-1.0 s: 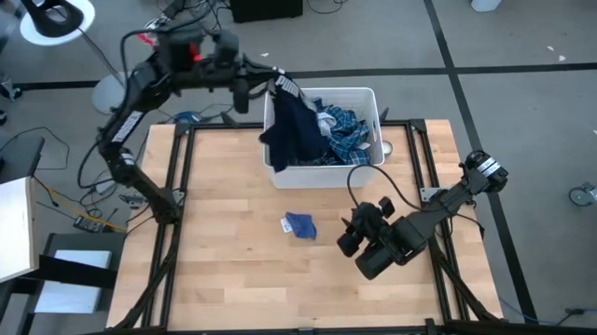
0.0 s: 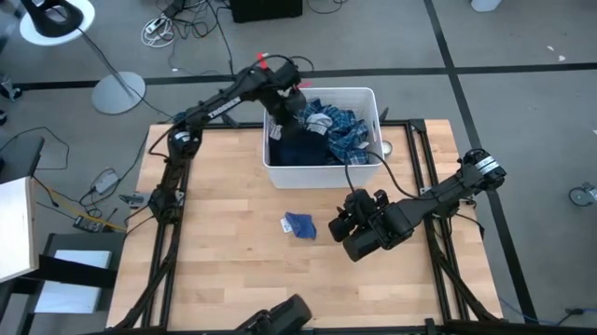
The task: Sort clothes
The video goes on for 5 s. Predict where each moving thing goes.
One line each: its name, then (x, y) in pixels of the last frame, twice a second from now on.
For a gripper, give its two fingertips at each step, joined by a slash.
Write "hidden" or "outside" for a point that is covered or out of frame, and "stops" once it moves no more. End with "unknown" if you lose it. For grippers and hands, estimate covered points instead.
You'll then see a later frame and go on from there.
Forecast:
small blue cloth with tag: (299, 225) (299, 225) (299, 225) (299, 225) (299, 225) (299, 225) (299, 219) (297, 187) (295, 156) (295, 131) (299, 134)
robot's left gripper: (297, 131)/(299, 136) (293, 122)/(296, 128) (279, 108)/(282, 114) (251, 108)/(254, 115) (216, 157)/(220, 162) (238, 192)/(239, 198) (242, 198)/(243, 205) (243, 193)/(243, 203) stops
robot's right gripper: (339, 208)/(349, 202) (338, 208)/(348, 202) (338, 209)/(348, 202) (339, 213)/(348, 206) (338, 222)/(347, 214) (322, 238)/(328, 228) (315, 231)/(319, 222) (299, 236)/(302, 230) (285, 190)/(285, 190) (307, 135)/(307, 135) (315, 154)/(320, 153)

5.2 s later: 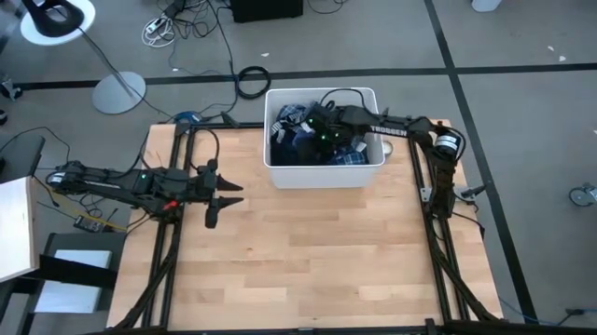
robot's left gripper: (243, 189)/(243, 199) (236, 186)/(237, 195) stops
robot's right gripper: (309, 155)/(317, 153) (312, 136)/(318, 133) (339, 162)/(342, 155) (334, 194)/(332, 185) (347, 202)/(346, 193) (366, 206)/(364, 198) (372, 203)/(370, 194) (367, 201)/(367, 191) stops

